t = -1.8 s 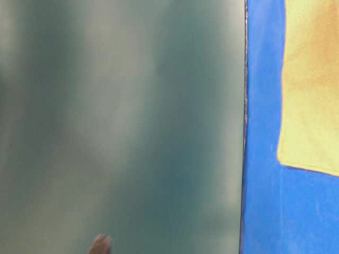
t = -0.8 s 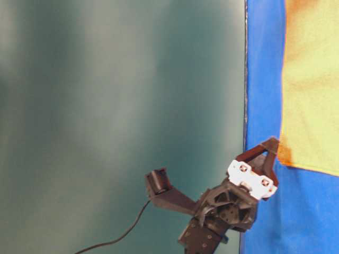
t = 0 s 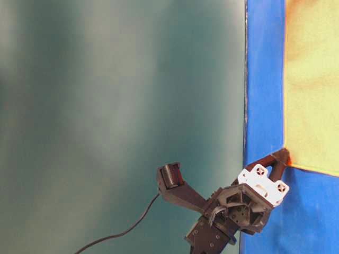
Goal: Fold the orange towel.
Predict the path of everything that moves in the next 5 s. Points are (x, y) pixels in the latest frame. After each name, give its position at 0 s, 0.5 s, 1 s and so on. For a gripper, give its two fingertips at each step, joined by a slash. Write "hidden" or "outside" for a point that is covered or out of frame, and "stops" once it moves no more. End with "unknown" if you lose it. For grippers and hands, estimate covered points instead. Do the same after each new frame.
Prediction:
orange towel: (312, 86) (307, 87) (301, 87) (323, 89) (332, 98) (336, 103) (336, 103) (336, 103) (337, 94) (337, 85) (333, 92)
robot's left gripper: (282, 148)/(283, 147) (262, 146)/(263, 145) (252, 145)/(253, 144) (298, 155)/(300, 155) outside outside outside (263, 152)/(283, 154) (304, 148)/(331, 145) (337, 154)/outside outside

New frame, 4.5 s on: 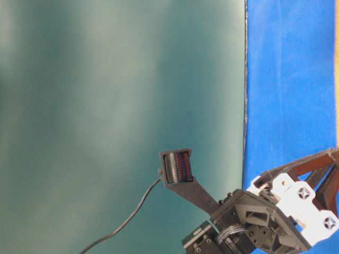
orange towel: (337, 85) (333, 92) (321, 97) (293, 100) (275, 92) (266, 101) (267, 95) (270, 53) (281, 39) (300, 72) (301, 79)
robot's left gripper: (337, 154)/outside outside (289, 163)/(291, 163) (225, 158)/(226, 158) (218, 145)/(219, 145) (227, 115)/(228, 115) (224, 104)/(225, 104) outside outside (335, 98)/(338, 97) (335, 99)/outside
robot's right gripper: outside outside outside outside outside (182, 68)/(180, 62) (175, 108)/(173, 102) (179, 60)/(177, 55) (200, 69)/(197, 64) (217, 114)/(214, 108) (231, 114)/(226, 109)

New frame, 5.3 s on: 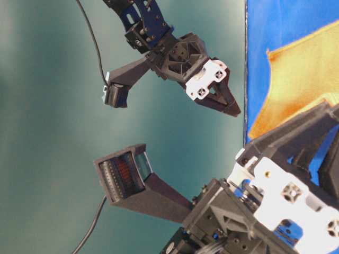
orange towel: (302, 85) (303, 89) (305, 94) (305, 95) (305, 95) (305, 95) (306, 94) (306, 93) (304, 94) (300, 94) (296, 92)
robot's left gripper: (332, 99)/outside (247, 158)/(258, 164) (183, 225)/(183, 235) (175, 240)/(175, 249) (173, 215)/(172, 217) (203, 153)/(209, 136) (258, 142)/(271, 123) (268, 135)/(270, 134) (265, 133)/(266, 132) (251, 134)/(253, 133) (229, 130)/(230, 129)
robot's right gripper: (236, 120)/(221, 105) (202, 95)/(192, 83) (159, 14)/(160, 16) outside (165, 4)/(167, 4) (224, 52)/(218, 39) (276, 68)/(265, 54) (274, 64)/(271, 60) (271, 67)/(268, 61) (264, 68)/(261, 63) (235, 62)/(233, 56)

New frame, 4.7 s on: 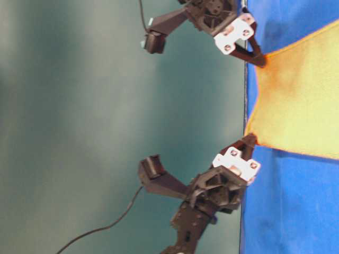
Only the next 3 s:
orange towel: (299, 94) (295, 91) (301, 85) (317, 80) (320, 87) stops
robot's left gripper: (248, 134)/(250, 133) (227, 129)/(228, 128) (276, 143)/(278, 143) (322, 150)/(326, 151) outside (311, 160)/outside (177, 241)/outside
robot's right gripper: (259, 69)/(257, 63) (229, 58)/(228, 53) (266, 35)/(262, 35) (309, 16)/(303, 19) outside/(336, 19) (333, 10)/(310, 24) outside

